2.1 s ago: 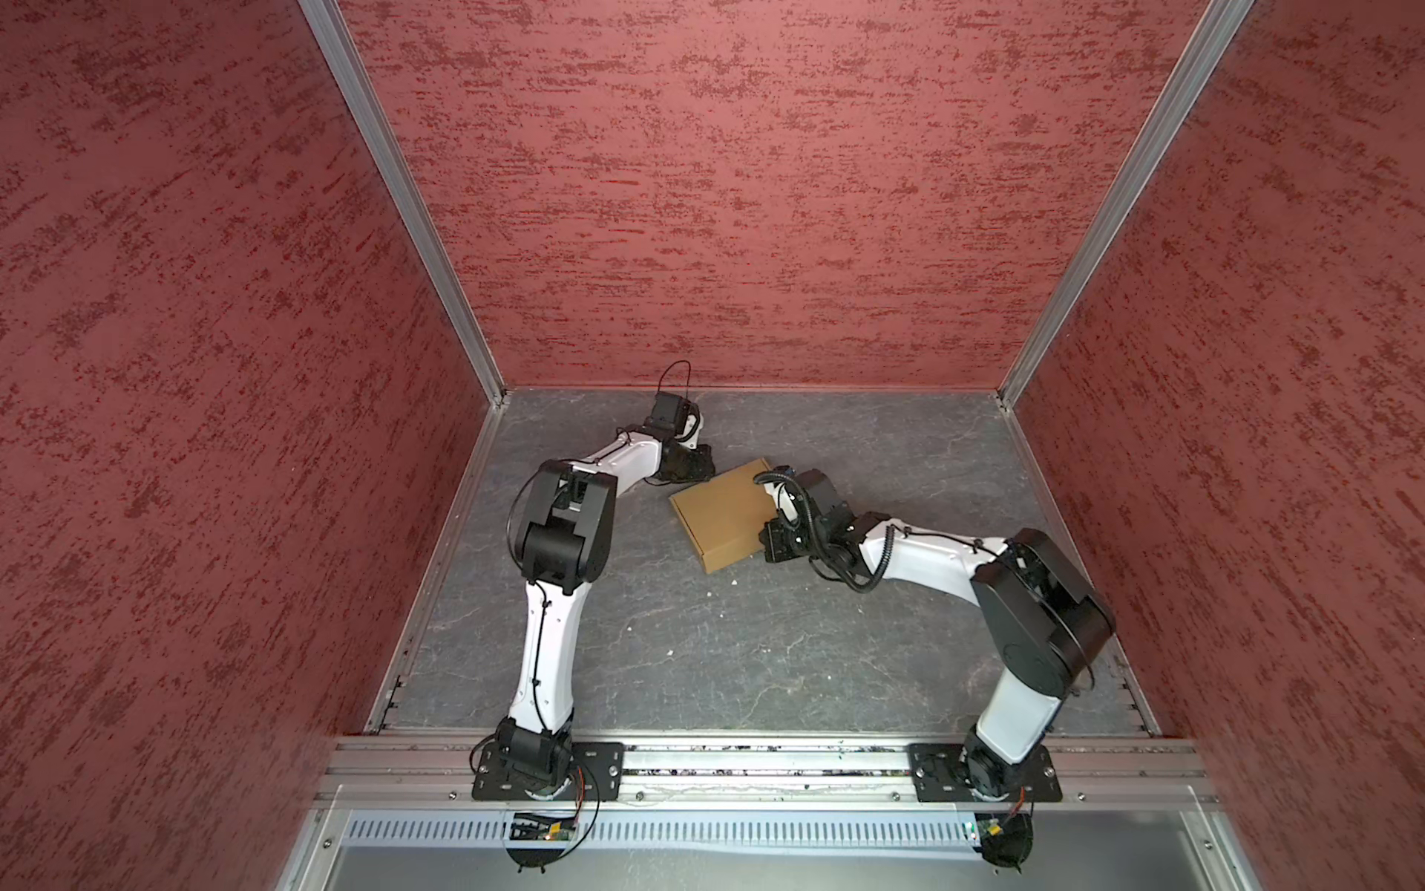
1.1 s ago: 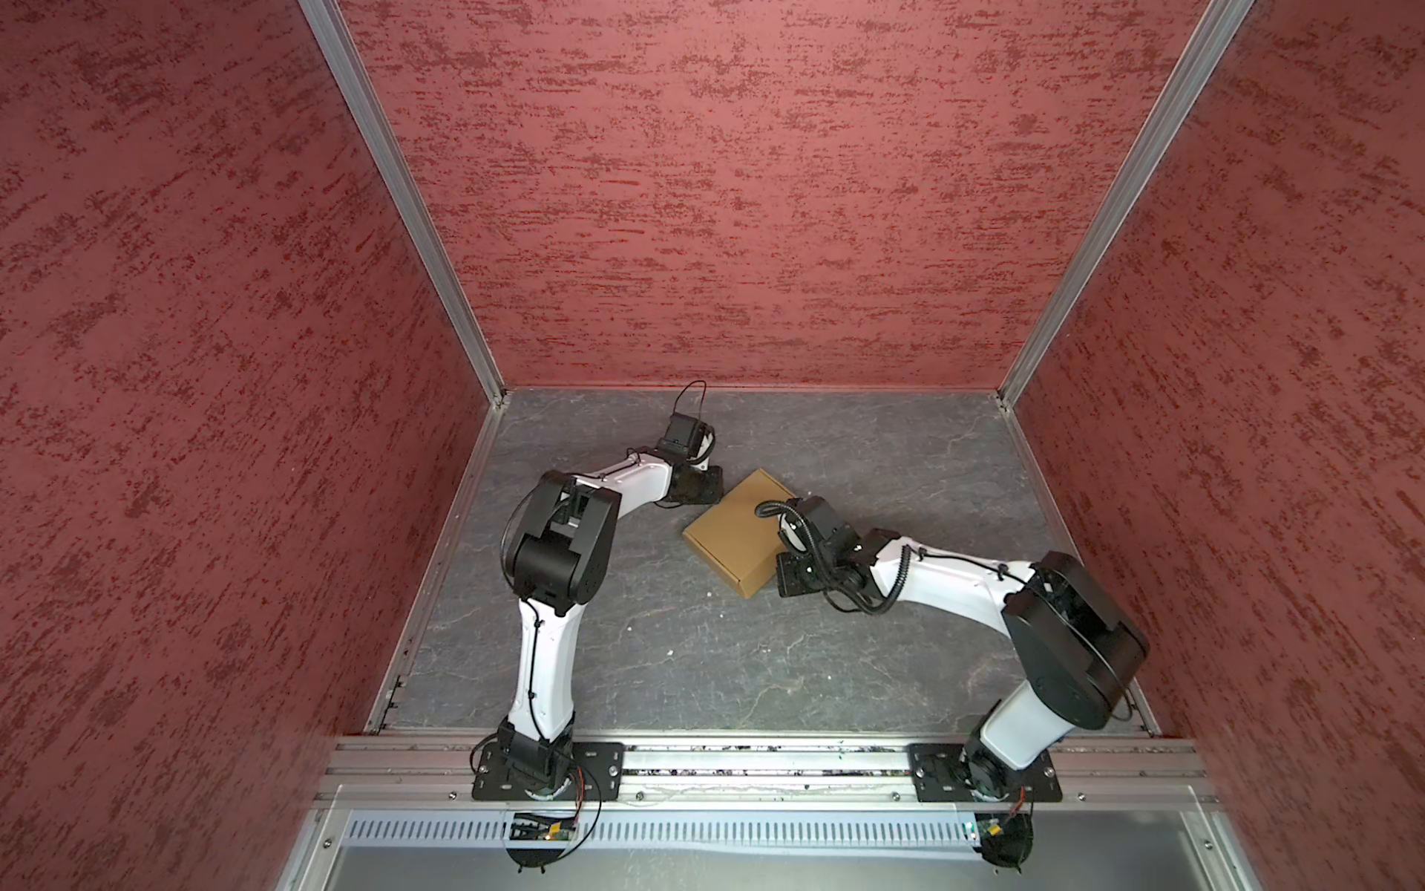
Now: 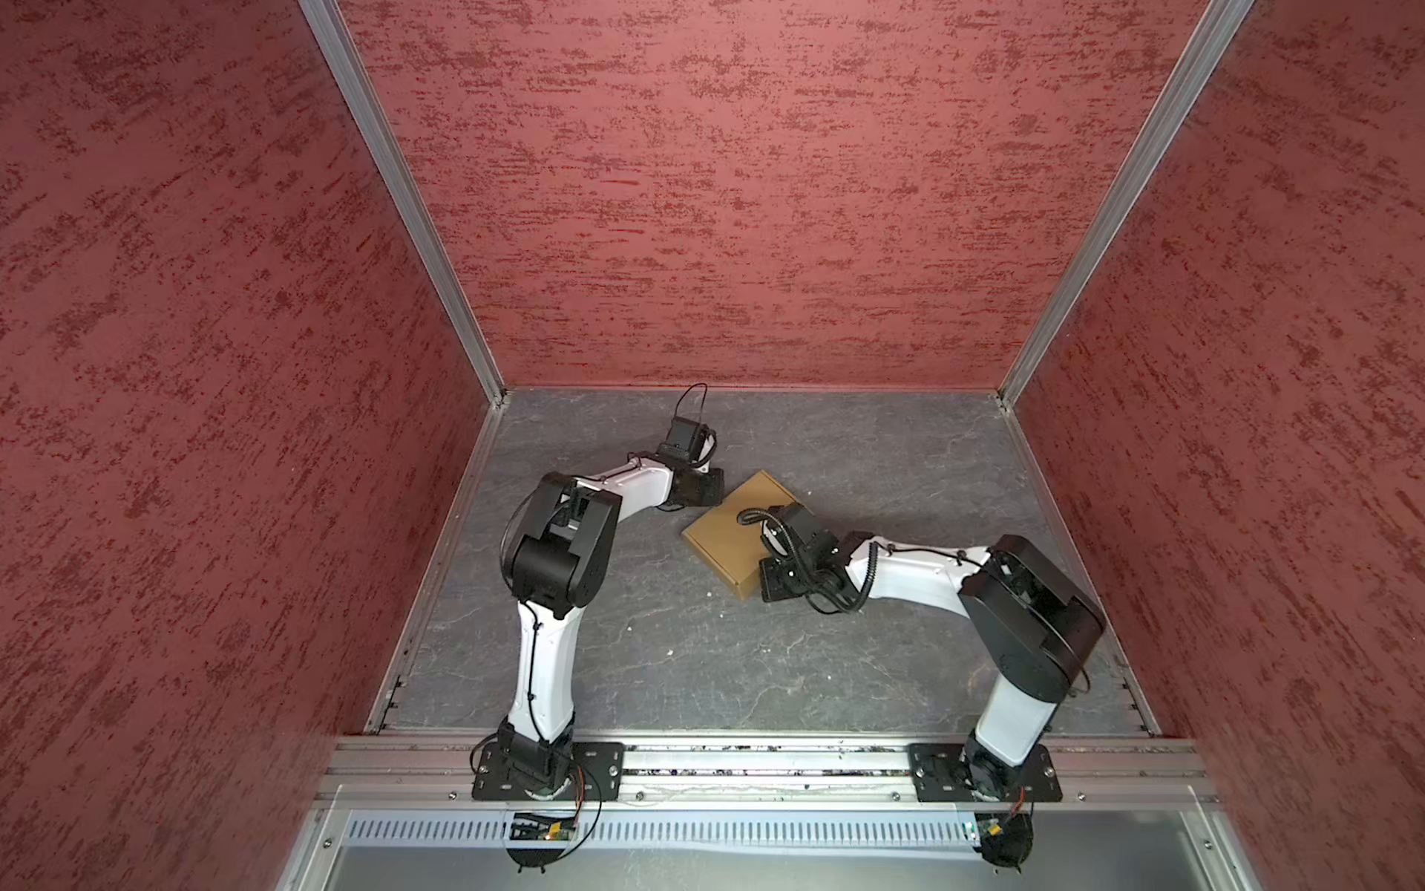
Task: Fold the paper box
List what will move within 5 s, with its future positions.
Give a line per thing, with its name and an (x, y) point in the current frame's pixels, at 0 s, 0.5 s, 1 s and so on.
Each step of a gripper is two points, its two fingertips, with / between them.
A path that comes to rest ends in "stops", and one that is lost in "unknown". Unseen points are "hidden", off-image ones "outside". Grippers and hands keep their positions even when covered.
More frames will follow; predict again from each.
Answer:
robot's left gripper: (710, 493)/(723, 493) (714, 496)/(725, 496) (717, 498)/(726, 498) (715, 500)/(724, 499) (697, 513)/(705, 512) (703, 548)/(710, 547) (698, 508)/(705, 507) (708, 511)/(713, 510) (723, 507)/(728, 507) (728, 505)/(734, 505) (736, 500)/(741, 499)
robot's right gripper: (764, 583)/(764, 583) (760, 584)/(760, 584) (758, 582)/(759, 582) (756, 581)/(757, 581) (783, 585)/(794, 586) (804, 534)/(837, 545) (809, 507)/(843, 526) (802, 513)/(831, 533) (798, 513)/(826, 532) (795, 511)/(818, 527) (789, 511)/(814, 527)

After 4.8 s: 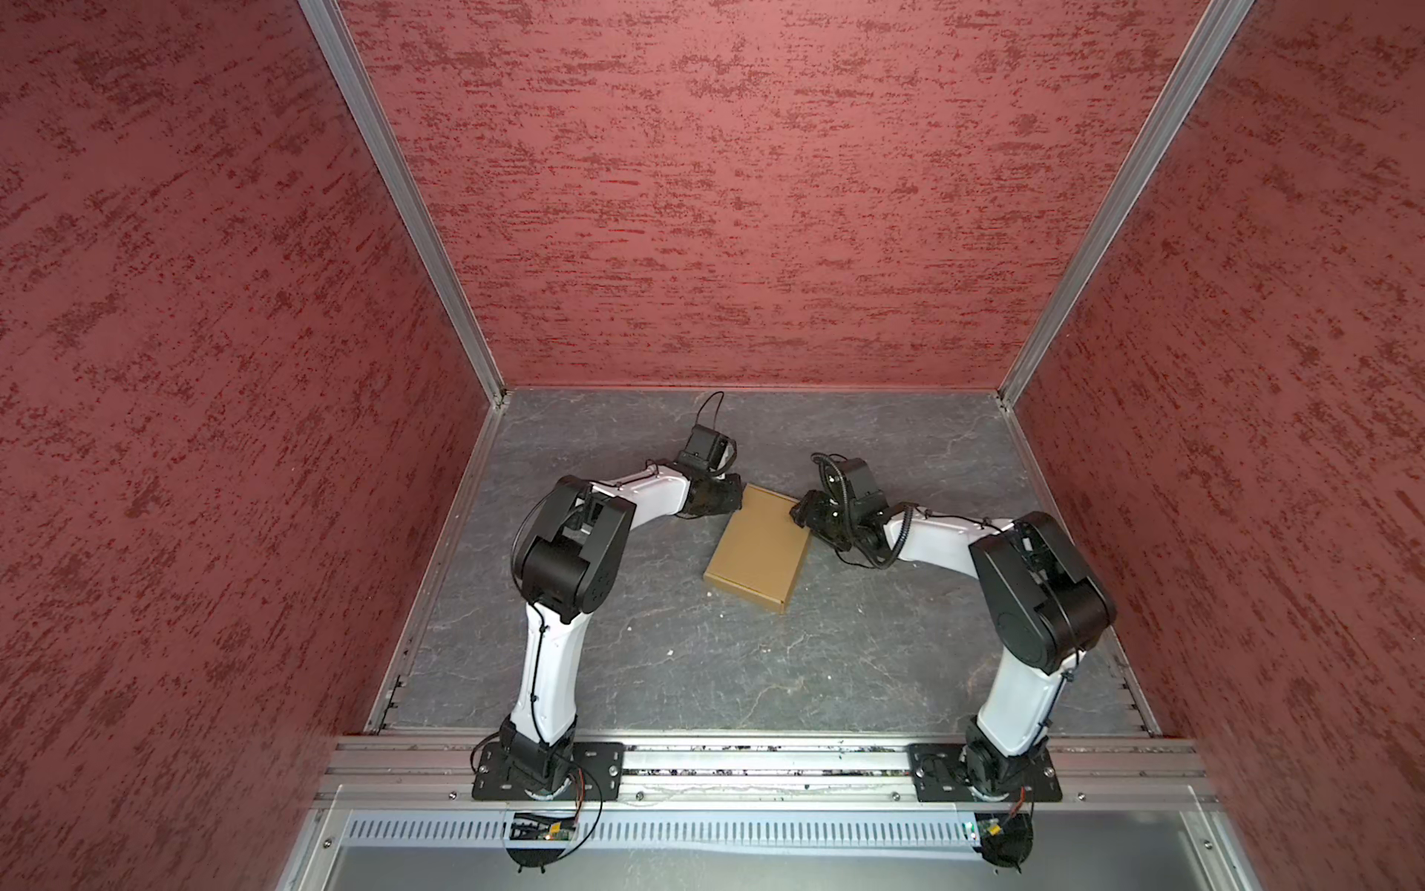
robot's left gripper: (733, 501)/(738, 500) (738, 498)/(743, 498) (737, 497)/(743, 497) (698, 484)/(706, 483) (692, 559)/(699, 559) (679, 611)/(684, 611) (686, 590)/(691, 589) (675, 579)/(680, 578) (647, 570)/(654, 568) (667, 500)/(673, 499) (648, 550)/(654, 549)
robot's right gripper: (792, 512)/(815, 527) (789, 510)/(814, 526) (788, 506)/(814, 524) (792, 519)/(823, 535) (849, 484)/(855, 485) (822, 495)/(826, 495) (806, 532)/(810, 531) (813, 558)/(820, 557) (826, 553)/(835, 552) stops

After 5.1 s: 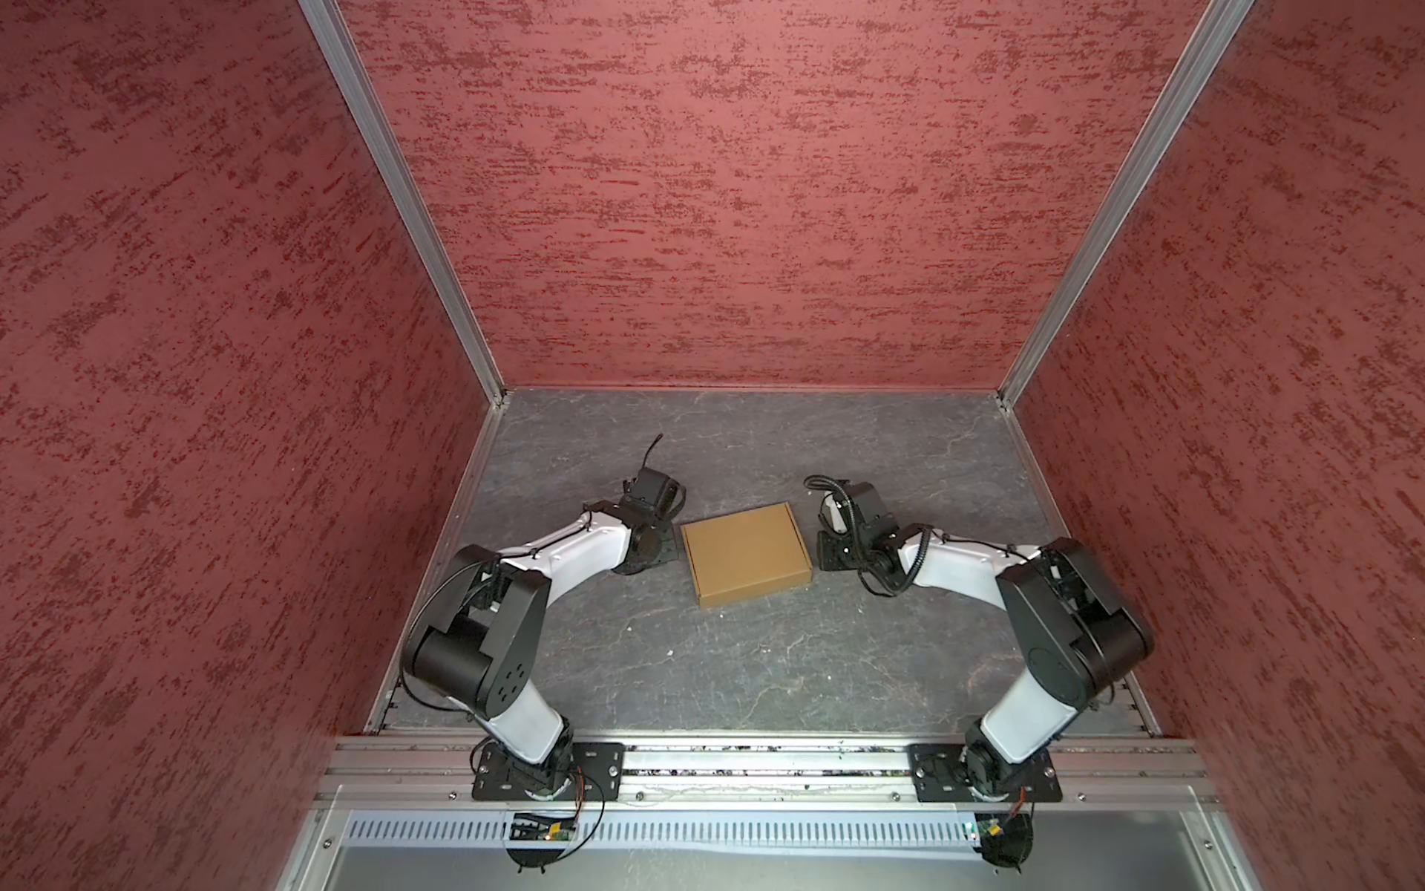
robot's left gripper: (650, 554)/(656, 552) (670, 553)/(675, 552) (681, 542)/(685, 542) (666, 546)/(671, 545) (656, 577)/(661, 576) (693, 635)/(693, 635) (723, 629)/(723, 629) (730, 623)/(730, 623) (732, 615)/(732, 615) stops
robot's right gripper: (818, 549)/(826, 549) (808, 552)/(815, 552) (806, 583)/(813, 583) (820, 577)/(831, 577) (775, 489)/(785, 487) (746, 505)/(751, 503) stops

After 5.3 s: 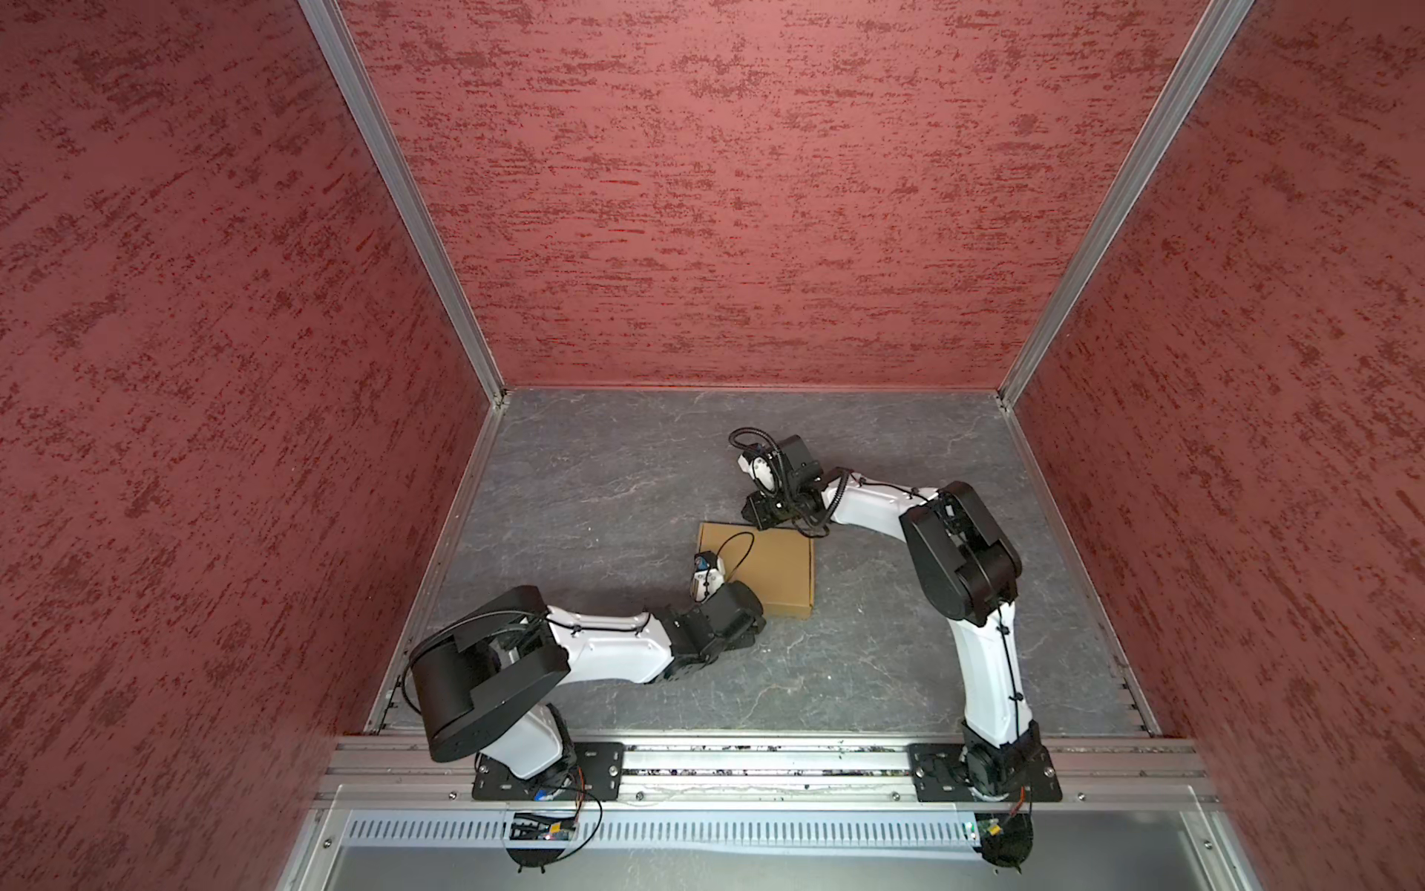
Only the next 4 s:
robot's left gripper: (737, 615)/(737, 615) (732, 609)/(737, 608) (653, 571)/(688, 561) (582, 560)/(637, 541) (543, 534)/(602, 517) (519, 538)/(575, 520) (528, 513)/(581, 499) (547, 503)/(598, 495) (549, 501)/(600, 494)
robot's right gripper: (748, 512)/(754, 509) (769, 496)/(787, 492) (809, 481)/(845, 476) (849, 504)/(900, 499) (906, 525)/(964, 530) (931, 529)/(993, 542) (961, 530)/(1021, 551) (961, 510)/(1016, 528) (948, 507)/(1002, 521)

